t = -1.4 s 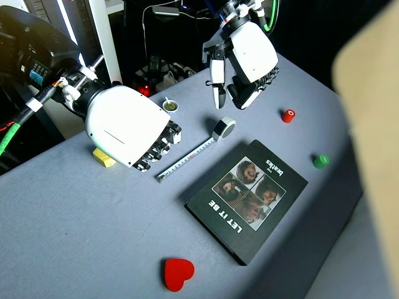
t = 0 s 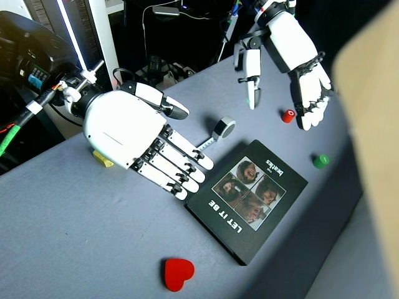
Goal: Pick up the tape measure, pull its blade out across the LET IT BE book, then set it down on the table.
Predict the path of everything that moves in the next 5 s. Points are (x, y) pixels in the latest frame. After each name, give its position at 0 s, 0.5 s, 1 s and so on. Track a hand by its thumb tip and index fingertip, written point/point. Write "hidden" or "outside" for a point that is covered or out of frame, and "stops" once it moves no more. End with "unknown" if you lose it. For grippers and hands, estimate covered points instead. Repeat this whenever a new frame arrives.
grey tape measure: (223, 128) (223, 128) (223, 128) (223, 128) (223, 128) (223, 128) (223, 128) (223, 128) (218, 123) (238, 125) (258, 126)
left robot hand: (188, 115)/(212, 166) (188, 115)/(212, 166) (188, 115)/(212, 166) (188, 116)/(211, 166) (188, 116)/(211, 166) (188, 116)/(211, 166) (188, 116)/(212, 166) (188, 115)/(212, 165) (188, 115)/(212, 165) (209, 130)/(228, 165) (229, 145)/(245, 166)
right robot hand: (253, 109)/(304, 129) (241, 110)/(281, 131) (229, 112)/(259, 134) (218, 113)/(236, 136) (220, 117)/(237, 139) (220, 119)/(237, 141) (218, 120)/(234, 143) (217, 120)/(233, 143) (212, 118)/(221, 133) (231, 119)/(241, 136) (250, 121)/(262, 139)

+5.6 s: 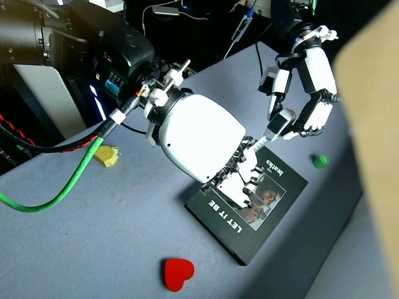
left robot hand: (244, 159)/(257, 173) (238, 163)/(252, 176) (249, 161)/(264, 174) (251, 161)/(266, 172) (249, 163)/(264, 175) (245, 166)/(260, 178) (245, 166)/(261, 178) (245, 166)/(261, 178) (246, 165)/(261, 177) (246, 165)/(261, 176) (245, 165)/(257, 175)

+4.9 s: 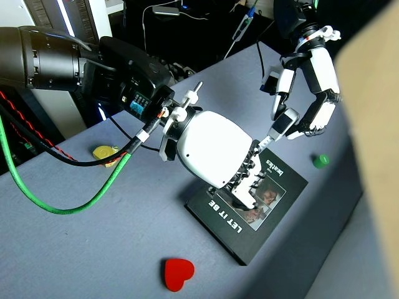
left robot hand: (246, 165)/(258, 176) (244, 166)/(251, 173) (243, 170)/(250, 177) (237, 178)/(244, 186) (232, 183)/(239, 192) (228, 189)/(235, 197) (223, 196)/(232, 207) (218, 204)/(232, 222) (218, 206)/(238, 231) (224, 203)/(247, 231) (229, 184)/(257, 213)

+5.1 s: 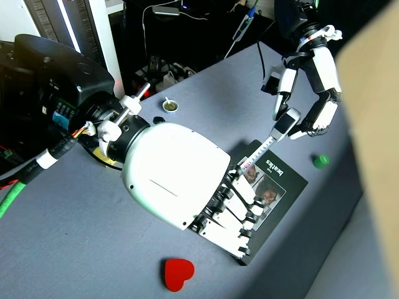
left robot hand: (230, 179)/(259, 207) (238, 166)/(259, 185) (239, 173)/(260, 192) (240, 172)/(259, 188) (240, 171)/(257, 186) (240, 172)/(257, 187) (238, 174)/(249, 185) (233, 181)/(240, 189) (227, 189)/(235, 198) (221, 197)/(229, 207) (210, 220)/(220, 230)

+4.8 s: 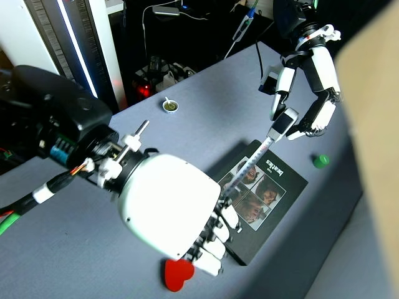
grey tape measure: (283, 124) (283, 124) (284, 124) (283, 124) (284, 124) (287, 126) (291, 129) (294, 130) (296, 132) (298, 133) (300, 134)
left robot hand: (215, 210)/(224, 221) (203, 235)/(213, 245) (195, 250)/(207, 262) (194, 249)/(207, 261) (193, 240)/(209, 256) (197, 202)/(222, 239) (201, 165)/(235, 222) (202, 133)/(243, 206) (191, 125)/(230, 190) (179, 117)/(218, 174) (175, 116)/(214, 171)
right robot hand: (273, 120)/(288, 139) (273, 120)/(289, 138) (274, 120)/(289, 138) (273, 120)/(289, 138) (274, 120)/(289, 139) (277, 122)/(292, 140) (281, 123)/(295, 142) (284, 125)/(298, 143) (287, 126)/(300, 145) (289, 128)/(302, 146) (291, 129)/(304, 146)

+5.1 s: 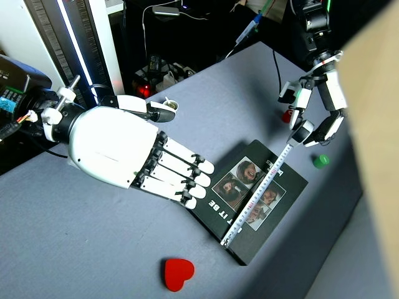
grey tape measure: (300, 134) (296, 133) (294, 133) (293, 133) (282, 124) (272, 114) (263, 113) (255, 116) (251, 120) (254, 131) (254, 131)
left robot hand: (175, 116)/(213, 171) (176, 115)/(214, 170) (175, 116)/(214, 170) (175, 116)/(214, 170) (175, 115)/(214, 168) (175, 114)/(215, 166) (175, 113)/(215, 165) (175, 113)/(215, 164) (175, 114)/(214, 165) (175, 113)/(214, 165) (178, 105)/(218, 158)
right robot hand: (292, 129)/(305, 146) (287, 129)/(300, 145) (286, 128)/(299, 145) (284, 129)/(297, 145) (274, 119)/(286, 136) (265, 109)/(275, 126) (256, 108)/(266, 125) (248, 111)/(258, 128) (245, 113)/(257, 131) (252, 113)/(279, 138) (280, 115)/(323, 146)

